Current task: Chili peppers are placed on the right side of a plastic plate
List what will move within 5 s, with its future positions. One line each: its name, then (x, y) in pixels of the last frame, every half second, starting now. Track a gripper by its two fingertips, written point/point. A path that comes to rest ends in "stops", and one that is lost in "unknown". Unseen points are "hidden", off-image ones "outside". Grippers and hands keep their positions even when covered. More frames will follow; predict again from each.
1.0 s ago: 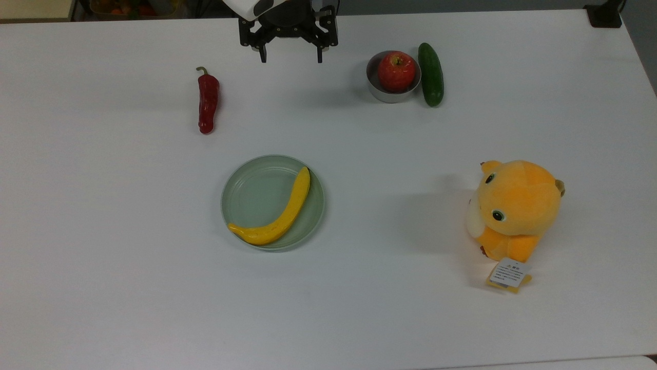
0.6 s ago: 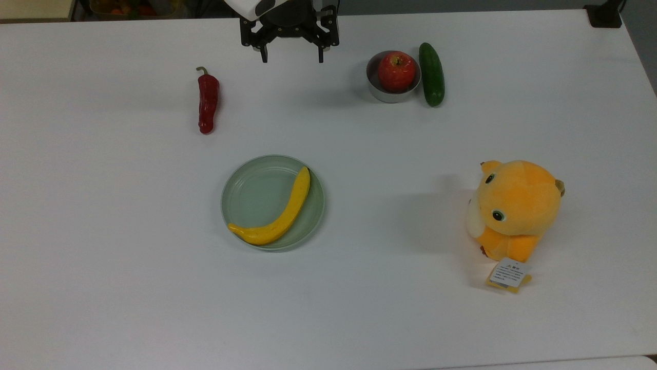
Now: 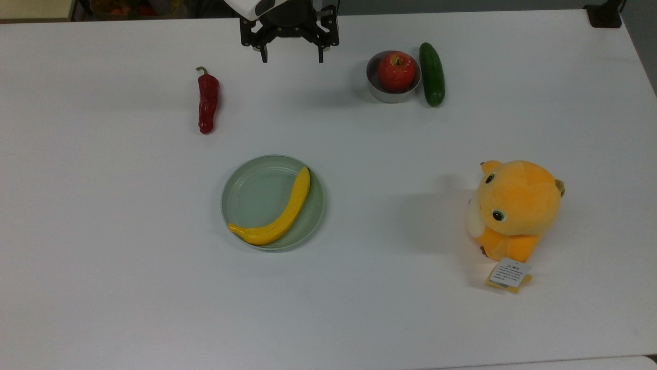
red chili pepper: (208, 102) (208, 102) (208, 102) (208, 102) (208, 102) (208, 102) (209, 102) (204, 106) (187, 118) (175, 141) (181, 169)
gripper: (267, 57)/(318, 57) (253, 57)/(304, 59) (213, 60)/(262, 66) (195, 60)/(242, 64) (197, 87)/(241, 91) (191, 97)/(234, 101) (190, 104)/(227, 106) (201, 107)/(216, 108) (185, 121)/(201, 122) (166, 143)/(183, 145) (173, 173)/(190, 175)

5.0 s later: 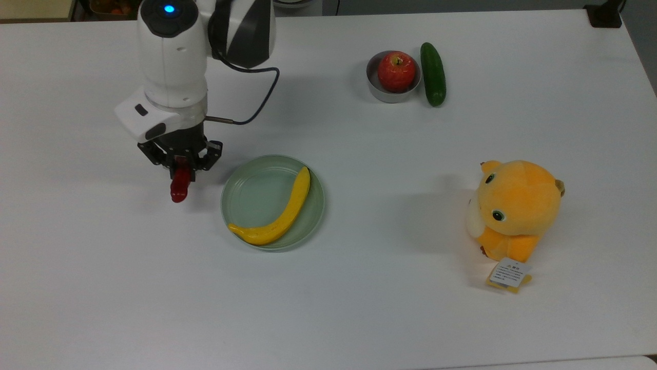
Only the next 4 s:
red chili pepper: (182, 171) (195, 182) (195, 187) (182, 196) stops
gripper: (174, 175)/(191, 176) (188, 187)/(205, 189) (188, 191)/(205, 193) (177, 188)/(214, 195) (166, 181)/(215, 190) (155, 130)/(207, 141) (179, 84)/(232, 93) (229, 79)/(281, 84) (248, 78)/(300, 83)

